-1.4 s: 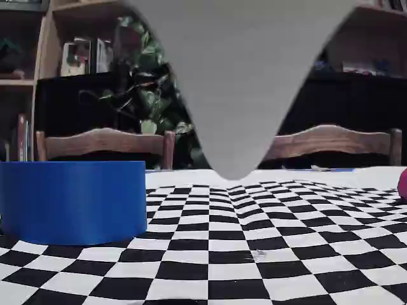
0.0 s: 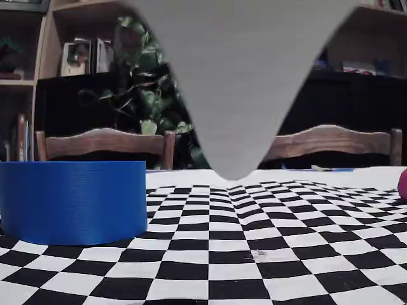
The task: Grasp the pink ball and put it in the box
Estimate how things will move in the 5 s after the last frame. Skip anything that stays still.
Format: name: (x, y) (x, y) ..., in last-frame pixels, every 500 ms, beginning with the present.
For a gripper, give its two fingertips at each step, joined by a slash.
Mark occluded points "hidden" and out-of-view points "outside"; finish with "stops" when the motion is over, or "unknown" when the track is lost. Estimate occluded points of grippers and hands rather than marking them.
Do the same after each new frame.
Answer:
pink faceted ball: (406, 185) (406, 185) (406, 185) (406, 185) (406, 185) (406, 185) (405, 185) (404, 185) (377, 186) (343, 186) (306, 187)
white robot gripper: (229, 173)/(233, 178) (229, 173)/(233, 178) (229, 173)/(233, 178) (229, 167)/(233, 172) (228, 158)/(233, 163) (228, 149)/(232, 154) outside outside outside outside outside

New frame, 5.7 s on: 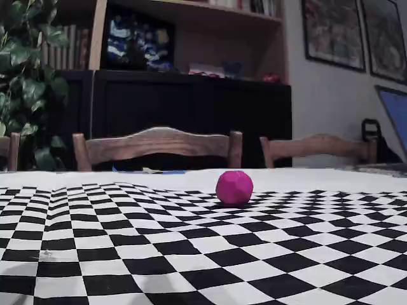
pink faceted ball: (234, 188) (213, 189) (193, 189) (189, 189) (198, 189) (201, 189) (203, 189) (211, 188) (220, 188) (225, 188) (231, 187)
white robot gripper: outside outside outside outside (134, 20)/(250, 16) (137, 30)/(249, 27) (141, 42)/(247, 42) (145, 54)/(245, 55) (150, 67)/(243, 69) (153, 82)/(242, 85) (156, 98)/(241, 100)

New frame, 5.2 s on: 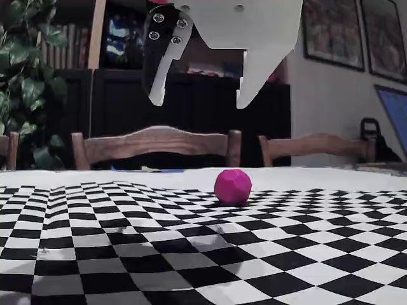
pink faceted ball: (233, 187) (221, 187) (211, 187) (211, 187) (209, 187) (207, 187) (207, 187) (207, 187) (207, 187) (201, 187) (195, 187)
white robot gripper: (158, 104)/(240, 107) (161, 114)/(239, 117) (163, 125)/(238, 128) (166, 137)/(238, 140) (168, 146)/(237, 149) (169, 152)/(236, 155) (171, 158)/(235, 161) (172, 163)/(234, 166) (172, 168)/(234, 170) (172, 171)/(234, 174) (171, 175)/(233, 177)

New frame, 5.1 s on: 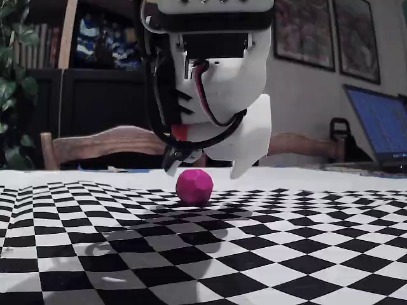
pink faceted ball: (194, 187) (195, 187) (197, 187) (199, 187) (202, 187) (205, 187) (207, 187) (207, 187) (209, 187) (212, 184) (213, 164)
white robot gripper: (171, 175)/(233, 178) (171, 176)/(233, 179) (172, 176)/(233, 179) (173, 174)/(232, 178) (173, 179)/(232, 182) (173, 186)/(233, 189) (174, 191)/(233, 194) (177, 191)/(233, 194) (182, 192)/(233, 195) (189, 194)/(233, 195) (192, 176)/(233, 177)

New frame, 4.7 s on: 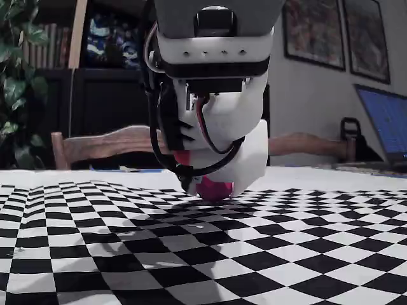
pink faceted ball: (214, 184) (213, 151) (213, 118) (213, 90) (213, 67) (213, 51) (213, 41) (213, 41) (213, 41) (213, 50) (213, 62)
white robot gripper: (192, 194)/(233, 196) (192, 164)/(233, 165) (191, 133)/(233, 133) (190, 106)/(234, 107) (189, 84)/(235, 86) (187, 70)/(236, 71) (187, 61)/(236, 61) (187, 60)/(236, 60) (187, 59)/(236, 59) (187, 69)/(237, 69) (186, 81)/(238, 82)

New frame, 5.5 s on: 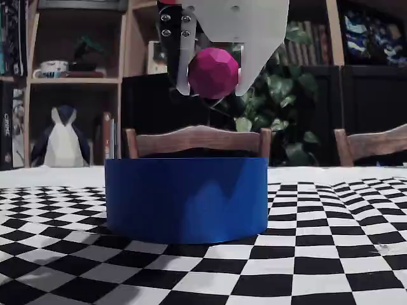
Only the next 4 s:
pink faceted ball: (213, 73) (213, 78) (213, 83) (213, 90) (213, 98) (214, 106) (214, 113) (214, 120) (214, 126)
white robot gripper: (185, 94)/(239, 95) (185, 100)/(239, 100) (184, 105)/(240, 106) (184, 112)/(240, 113) (184, 121)/(241, 122) (184, 129)/(241, 130) (184, 136)/(241, 137) (184, 143)/(242, 144) (184, 148)/(242, 150)

